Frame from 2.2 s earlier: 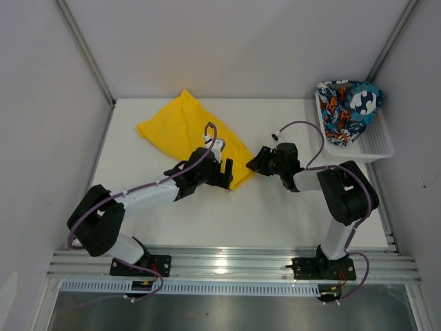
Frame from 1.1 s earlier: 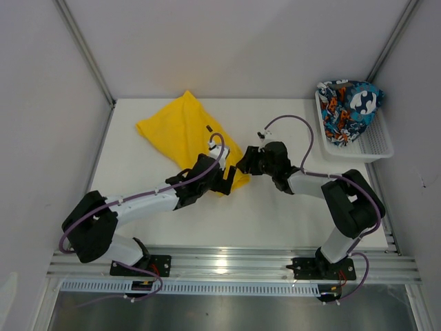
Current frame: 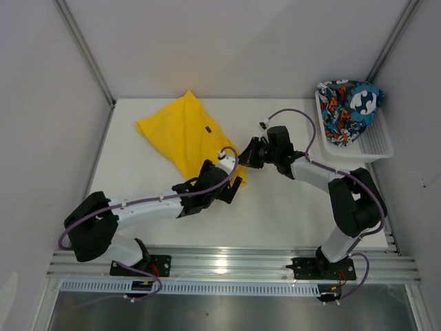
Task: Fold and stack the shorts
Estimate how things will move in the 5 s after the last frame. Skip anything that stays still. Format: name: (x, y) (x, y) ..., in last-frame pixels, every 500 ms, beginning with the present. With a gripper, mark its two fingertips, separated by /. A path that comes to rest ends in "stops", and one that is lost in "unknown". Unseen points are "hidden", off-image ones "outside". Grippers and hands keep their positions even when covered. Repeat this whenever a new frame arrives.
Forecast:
robot's left gripper: (212, 176)/(232, 187) (213, 176)/(231, 186) (209, 183)/(219, 187) (206, 190)/(211, 192) (207, 192)/(211, 193) (208, 192)/(212, 193) (212, 194)/(216, 196) (227, 202)/(230, 205) (248, 201)/(263, 213) (221, 172)/(240, 177) (209, 173)/(227, 173)
robot's right gripper: (234, 162)/(234, 162) (230, 165)/(230, 165) (233, 164)/(233, 164) (235, 181)/(235, 181) (234, 186)/(242, 188) (231, 191)/(238, 193) (241, 186)/(241, 186) (249, 179)/(249, 179) (254, 164)/(258, 167) (254, 157)/(267, 166) (248, 174)/(259, 185)

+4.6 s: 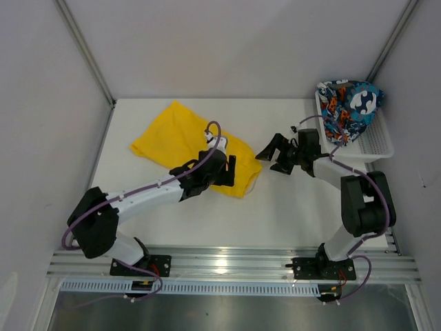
yellow shorts: (195, 148) (195, 148) (195, 147) (195, 147) (198, 150) (211, 159) (228, 165) (236, 165) (236, 164) (227, 165) (220, 167)
robot's left gripper: (215, 172)/(233, 175) (212, 172)/(229, 173) (214, 173)/(232, 174) (219, 173)/(236, 173) (225, 173)/(241, 173) (222, 181)/(238, 181) (184, 178)/(201, 173) (164, 187)/(182, 180) (176, 184)/(192, 178) (184, 183)/(199, 178) (186, 185)/(200, 180)
robot's right gripper: (257, 157)/(270, 167) (245, 176)/(255, 188) (244, 169)/(254, 182) (241, 161)/(250, 174) (245, 167)/(248, 171) (258, 168)/(258, 168) (277, 164)/(277, 164) (294, 154)/(295, 154) (286, 148)/(287, 148) (265, 146)/(265, 146) (250, 148)/(250, 148)

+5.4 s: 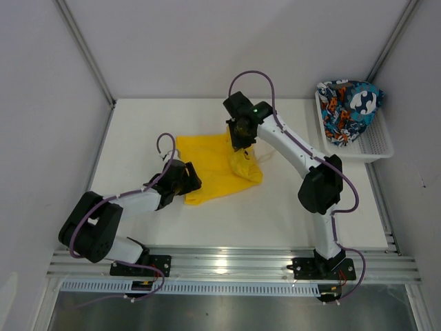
yellow shorts: (217, 167) (215, 168) (214, 169) (234, 158) (234, 158) (233, 158) (232, 158) (231, 157) (231, 156) stops
robot's left gripper: (186, 186)/(200, 181) (185, 186)/(200, 181) (185, 187)/(199, 182) (183, 187)/(198, 183) (187, 177)/(202, 173) (233, 166)/(236, 165) (251, 152)/(252, 152) (255, 156)/(255, 156) (257, 155)/(257, 155) (257, 153)/(257, 153) (217, 149)/(217, 149)
robot's right gripper: (237, 150)/(238, 150) (224, 159)/(224, 159) (228, 159)/(228, 159) (274, 145)/(274, 145) (270, 148)/(271, 148) (267, 146)/(268, 146) (266, 145)/(266, 145) (257, 142)/(257, 142) (243, 146)/(243, 146) (259, 134)/(259, 134) (258, 135)/(258, 135)

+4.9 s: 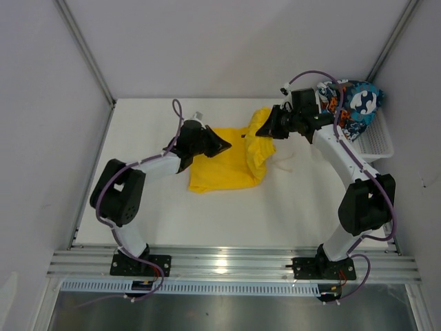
yellow shorts: (231, 153) (229, 152) (225, 152) (223, 156) (222, 160) (221, 162) (221, 163) (219, 165) (217, 166) (216, 171) (216, 171)
robot's left gripper: (230, 146)/(230, 145) (191, 161)/(195, 159) (192, 167)/(195, 165) (198, 172)/(199, 172) (199, 175)/(200, 174) (199, 175)/(200, 175) (197, 179)/(199, 178) (179, 181)/(179, 181) (174, 169)/(174, 169) (179, 170)/(179, 170) (180, 167)/(180, 167)
robot's right gripper: (258, 135)/(258, 135) (257, 135)/(257, 135) (247, 138)/(248, 138) (229, 144)/(229, 144) (216, 153)/(216, 153) (212, 158)/(217, 157) (198, 159)/(209, 158) (208, 150)/(214, 151) (194, 175)/(198, 175) (189, 181)/(195, 179) (194, 167)/(201, 165)

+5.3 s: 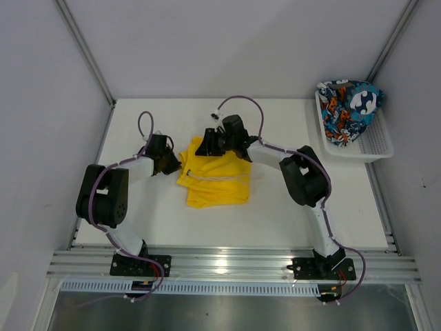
yellow shorts: (216, 172) (215, 172) (214, 173) (216, 172) (218, 174) (217, 181) (213, 187) (213, 185) (213, 182) (212, 179) (200, 165)
robot's left gripper: (180, 167)/(180, 167) (180, 166)/(180, 166) (183, 153)/(184, 152) (177, 143)/(189, 137) (181, 189)/(195, 182) (182, 206)/(197, 198) (178, 199)/(188, 194) (179, 195)/(187, 192) (185, 189)/(185, 189) (182, 186)/(182, 186) (180, 170)/(180, 170)
robot's right gripper: (196, 154)/(202, 154) (187, 165)/(192, 165) (197, 148)/(208, 148) (231, 145)/(246, 144) (240, 155)/(245, 153) (246, 181)/(246, 181) (238, 198)/(238, 198) (233, 177)/(241, 177) (240, 180)/(240, 180) (241, 175)/(248, 176) (236, 167)/(251, 168)

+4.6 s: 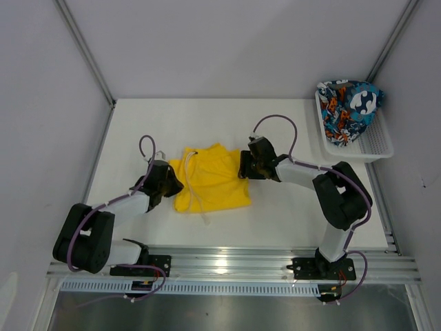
yellow shorts: (212, 179) (197, 161) (186, 150) (181, 147) (180, 143) (176, 132) (172, 121) stops
robot's left gripper: (181, 185)/(181, 185) (178, 163)/(178, 163) (142, 150)/(157, 138) (170, 153)/(189, 146) (180, 169)/(198, 165) (174, 152)/(190, 147) (168, 137)/(184, 132) (170, 135)/(191, 128) (183, 179)/(203, 177) (187, 189)/(207, 192) (189, 189)/(209, 193)
robot's right gripper: (239, 175)/(250, 176) (236, 166)/(252, 167) (236, 171)/(251, 172) (236, 171)/(251, 171) (236, 173)/(251, 174) (234, 175)/(248, 176) (234, 173)/(248, 174) (276, 130)/(296, 141) (340, 104)/(352, 123) (347, 102)/(360, 117) (352, 107)/(352, 107)

